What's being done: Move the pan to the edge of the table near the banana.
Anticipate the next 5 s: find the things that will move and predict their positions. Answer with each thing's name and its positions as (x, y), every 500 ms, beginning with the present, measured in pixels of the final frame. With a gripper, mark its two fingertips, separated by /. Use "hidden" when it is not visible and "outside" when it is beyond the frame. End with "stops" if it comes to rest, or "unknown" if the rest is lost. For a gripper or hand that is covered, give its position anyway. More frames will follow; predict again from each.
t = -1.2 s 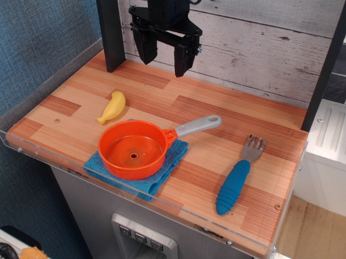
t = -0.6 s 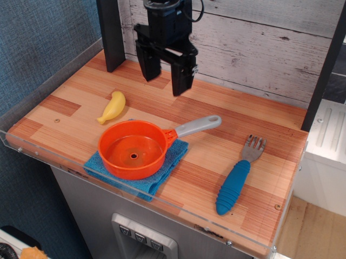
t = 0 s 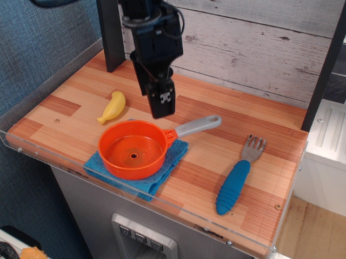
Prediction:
orange pan with grey handle: (145, 146) (145, 146) (145, 146) (140, 144) (127, 137) (101, 120) (76, 103) (60, 106) (49, 110) stops
black robot gripper: (146, 94)/(163, 116) (169, 112)/(178, 137) (175, 126)/(188, 152) (173, 132)/(181, 147) (157, 126)/(164, 134) (122, 101)/(132, 109) (86, 77)/(101, 84) (65, 81)/(81, 87) (55, 87)/(70, 92) (52, 85)/(73, 92) (46, 80)/(77, 89)

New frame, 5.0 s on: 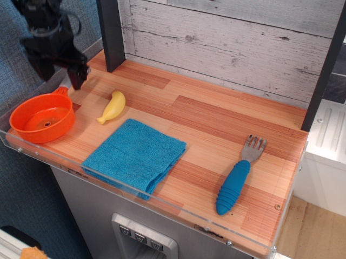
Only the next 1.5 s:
black robot gripper: (46, 80)/(77, 89) (62, 63)/(95, 75) (101, 66)/(134, 81) (137, 85)/(169, 105)

